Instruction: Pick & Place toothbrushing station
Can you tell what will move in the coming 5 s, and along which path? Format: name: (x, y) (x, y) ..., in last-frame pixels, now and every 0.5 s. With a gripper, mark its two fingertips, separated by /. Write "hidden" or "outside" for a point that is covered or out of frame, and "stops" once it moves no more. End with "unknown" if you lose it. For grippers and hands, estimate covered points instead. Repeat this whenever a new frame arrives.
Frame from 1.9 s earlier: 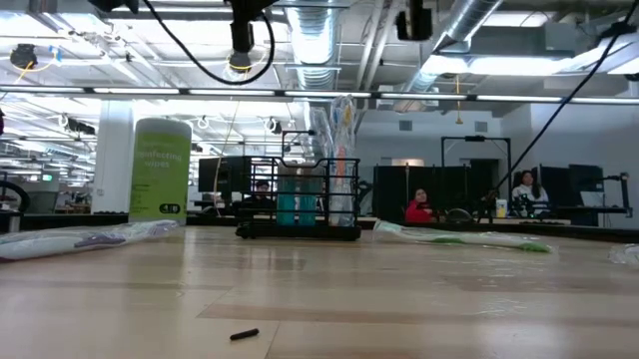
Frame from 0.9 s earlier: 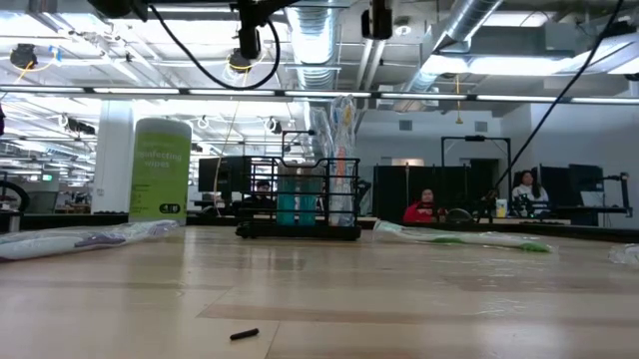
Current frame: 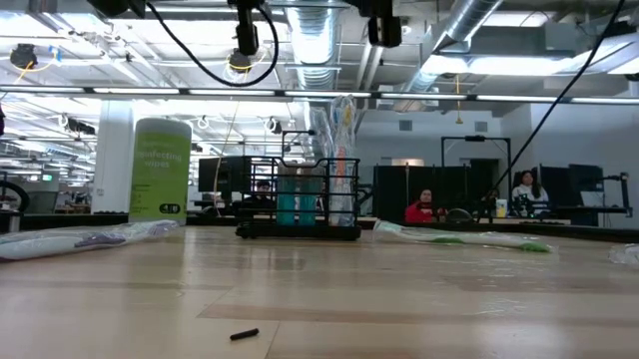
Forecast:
wrapped mauve toothbrush: hidden (270, 38) (271, 81) (261, 103) (269, 124) (273, 135) (274, 151) (272, 157) (269, 160) (273, 162) (275, 163)
robot's left gripper: outside (274, 22)/(274, 20) (276, 75)/(277, 74) (263, 98)/(264, 97) (276, 116)/(277, 116) (279, 127)/(280, 127) (280, 138)/(281, 137) (279, 149)/(280, 149) (276, 151)/(278, 151) (277, 160)/(282, 159) (274, 159)/(291, 150)

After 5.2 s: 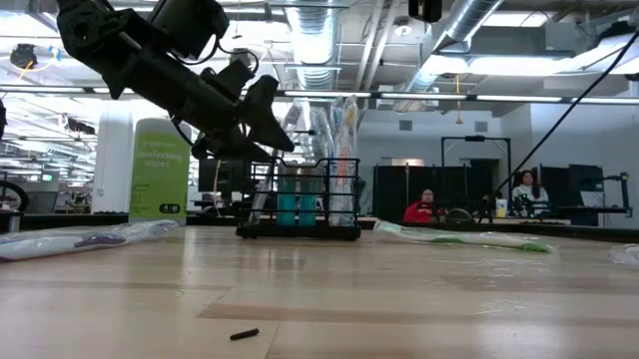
robot's left gripper: (272, 160)/(293, 149) (267, 141)/(289, 126) (242, 112)/(257, 83) (215, 80)/(222, 46) (194, 45)/(194, 44) (184, 40)/(184, 40) (188, 34)/(188, 34) (195, 34)/(195, 34) (196, 29)/(196, 29) stops
robot's right gripper: outside outside outside (424, 4)/(428, 50) (438, 81)/(447, 107) (437, 180)/(442, 181) (469, 180)/(470, 181) (455, 203)/(456, 205) (463, 246)/(467, 245) (466, 248)/(468, 248) (468, 249)/(468, 249)

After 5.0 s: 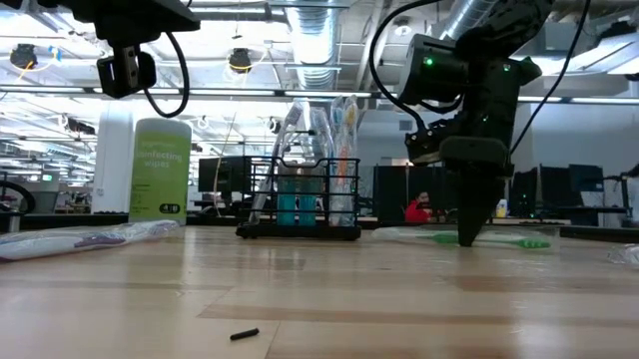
wrapped green toothbrush: (464, 237) (452, 201) (393, 98) (341, 2) hidden hidden hidden hidden hidden hidden hidden
robot's left gripper: (196, 24)/(196, 24) (198, 21)/(198, 21) (205, 23)/(205, 23) outside outside outside outside outside outside outside outside
robot's right gripper: (468, 249)/(468, 249) (453, 218)/(453, 218) (380, 102)/(381, 104) outside outside outside outside outside outside outside outside

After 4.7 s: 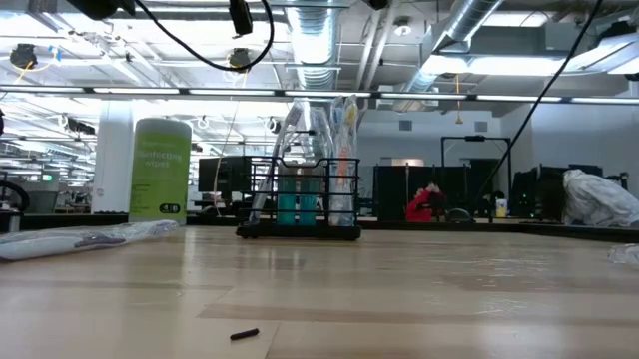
wrapped green toothbrush: hidden hidden hidden (279, 30) (261, 71) (260, 103) (260, 130) (264, 149) (261, 152) stops
robot's left gripper: outside outside outside (281, 14)/(281, 13) (266, 50)/(267, 49) (263, 75)/(264, 74) (273, 103)/(273, 102) (276, 126)/(276, 125) (273, 135)/(274, 135) stops

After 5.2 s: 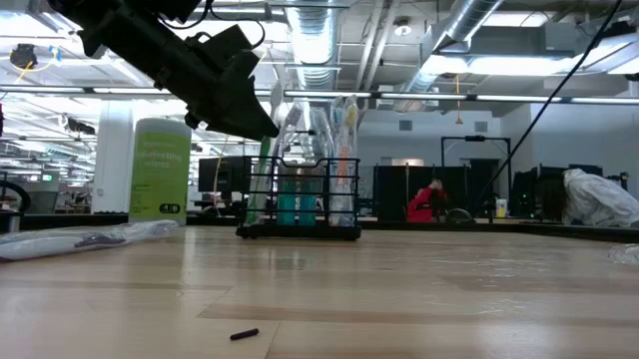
robot's left gripper: (267, 138)/(277, 134) (263, 138)/(280, 129) (243, 116)/(258, 96) (222, 80)/(228, 44) (179, 53)/(179, 51) (116, 115)/(116, 115) (80, 189)/(80, 189) (120, 207)/(121, 207) (104, 224)/(120, 217) (121, 227)/(136, 219) (115, 239)/(132, 233)

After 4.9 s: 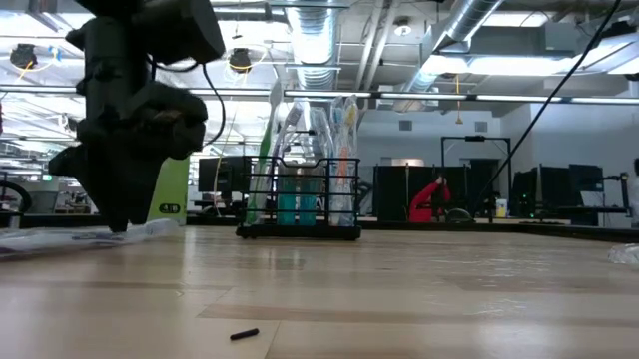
wrapped purple and white toothbrush: (82, 237) (89, 236) (96, 234) (132, 193) (168, 151) (204, 114) (238, 94) (269, 89) (281, 92) (274, 94) (276, 111)
robot's left gripper: (119, 232)/(136, 225) (116, 247)/(132, 242) (126, 245)/(126, 245) (138, 225)/(138, 225) (176, 143)/(176, 143) (236, 95)/(236, 95) (260, 74)/(260, 74) (269, 69)/(269, 69) (289, 69)/(289, 69) (281, 71)/(281, 71) (278, 80)/(278, 80)
robot's right gripper: outside outside outside outside outside outside outside/(388, 4) outside/(388, 5) outside/(394, 0) stops

